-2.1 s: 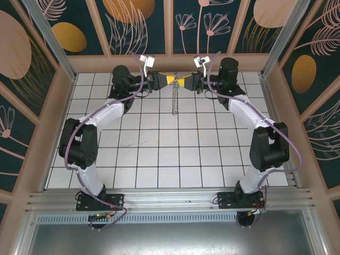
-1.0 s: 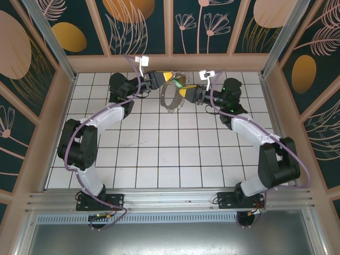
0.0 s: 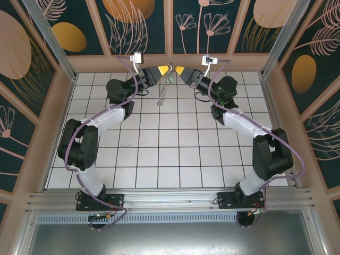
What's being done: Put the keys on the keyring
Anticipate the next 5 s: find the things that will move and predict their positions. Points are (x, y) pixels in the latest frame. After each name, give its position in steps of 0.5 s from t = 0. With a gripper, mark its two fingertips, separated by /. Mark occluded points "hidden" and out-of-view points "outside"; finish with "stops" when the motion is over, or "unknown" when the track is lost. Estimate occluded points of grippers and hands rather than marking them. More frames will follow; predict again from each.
metal keyring plate with small rings: (165, 89) (166, 89) (167, 90) (168, 91) (167, 89) (168, 93) (169, 92) (170, 90) (184, 84) (178, 90) (177, 92)
key with green tag: (169, 78) (170, 78) (171, 78) (171, 79) (170, 78) (170, 79) (171, 79) (174, 77) (185, 72) (177, 81) (177, 81)
robot's left gripper: (167, 68)/(167, 68) (167, 68)/(167, 68) (167, 68)/(167, 68) (167, 68)/(167, 68) (167, 68)/(167, 68) (168, 69)/(168, 69) (168, 69)/(168, 69) (168, 70)/(168, 70) (167, 62)/(170, 65) (171, 69)/(173, 72) (172, 72)/(174, 75)
robot's right gripper: (177, 68)/(178, 68) (176, 67)/(177, 67) (174, 69)/(175, 68) (172, 66)/(173, 65) (171, 66)/(172, 65) (172, 68)/(173, 67) (170, 67)/(171, 67) (172, 68)/(172, 68) (182, 60)/(182, 60) (178, 70)/(178, 70) (177, 72)/(177, 72)

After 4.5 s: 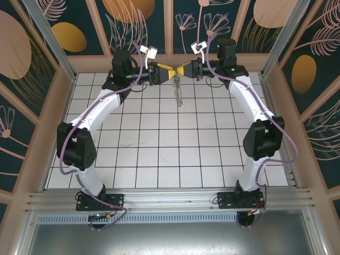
robot's right gripper: (178, 70)/(178, 70) (177, 72)/(177, 72) (175, 73)/(175, 73) (175, 73)/(175, 73) (174, 74)/(174, 74) (174, 72)/(174, 72) (173, 71)/(173, 71) (174, 68)/(175, 66) (188, 74)/(190, 73) (174, 84)/(177, 82) (174, 84)/(175, 82)

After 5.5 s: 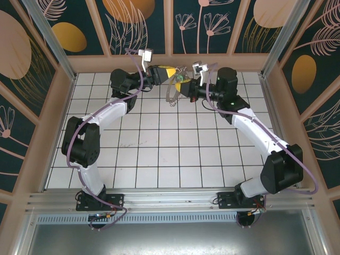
metal keyring plate with small rings: (177, 87) (176, 92) (176, 92) (176, 92) (178, 92) (178, 91) (177, 90) (177, 88) (177, 87) (176, 85) (172, 93)
key with green tag: (179, 78) (179, 78) (180, 75) (182, 73) (183, 71) (184, 69) (184, 67) (185, 65) (186, 67) (188, 71) hidden
robot's left gripper: (174, 70)/(174, 70) (174, 69)/(174, 69) (174, 69)/(174, 69) (175, 70)/(175, 70) (175, 72)/(175, 72) (175, 71)/(175, 71) (175, 71)/(175, 71) (175, 70)/(175, 70) (173, 75)/(174, 77) (155, 69)/(158, 71) (153, 71)/(156, 72)
robot's right gripper: (176, 85)/(176, 84) (176, 84)/(176, 84) (178, 79)/(178, 79) (180, 81)/(180, 81) (184, 80)/(184, 80) (181, 75)/(181, 75) (183, 76)/(183, 76) (183, 73)/(183, 72) (188, 67)/(188, 67) (183, 75)/(183, 75) (179, 94)/(179, 94)

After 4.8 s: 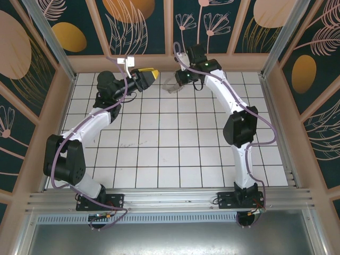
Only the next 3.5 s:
metal keyring plate with small rings: (173, 83) (170, 108) (167, 115) stops
robot's left gripper: (153, 70)/(157, 71) (153, 74)/(157, 75) (153, 74)/(157, 75) (152, 73)/(158, 75) (121, 78)/(137, 80) (89, 119)/(109, 114) (89, 120)/(108, 116) (89, 116)/(108, 113)
robot's right gripper: (178, 78)/(178, 78) (179, 119)/(179, 119) (172, 135)/(172, 135) (169, 129)/(181, 129) (214, 92)/(230, 98) (238, 109)/(256, 117) (232, 118)/(250, 122) (229, 114)/(246, 116)

